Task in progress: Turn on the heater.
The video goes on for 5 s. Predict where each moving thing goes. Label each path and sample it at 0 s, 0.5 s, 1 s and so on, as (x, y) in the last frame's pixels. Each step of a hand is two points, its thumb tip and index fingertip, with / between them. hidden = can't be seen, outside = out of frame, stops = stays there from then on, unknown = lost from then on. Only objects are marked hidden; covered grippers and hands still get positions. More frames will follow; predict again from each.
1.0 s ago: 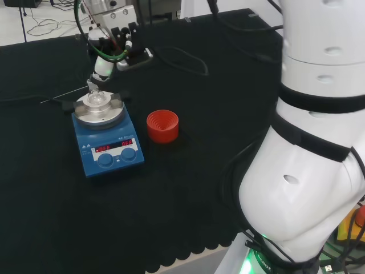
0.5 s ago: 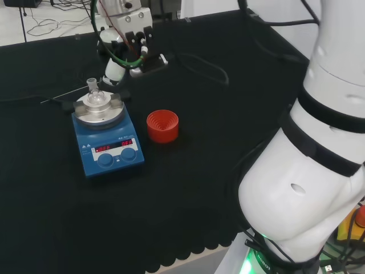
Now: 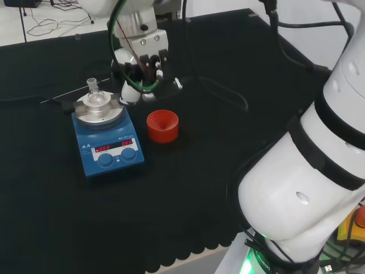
white and black robot hand: (120, 101)/(116, 83) (125, 117)/(121, 101) (124, 131)/(119, 115) (122, 143)/(114, 125) (119, 152)/(111, 136) (114, 158)/(106, 144) (112, 163)/(103, 149) (112, 164)/(104, 151) (113, 166)/(104, 153) stops

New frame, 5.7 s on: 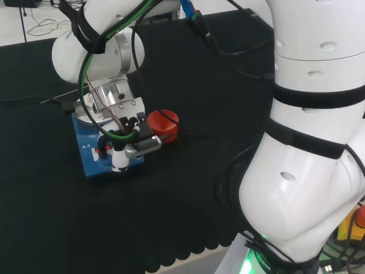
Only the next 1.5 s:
white and black robot hand: (113, 170)/(103, 158) (114, 167)/(105, 156) (112, 154)/(102, 140) (113, 154)/(103, 140)

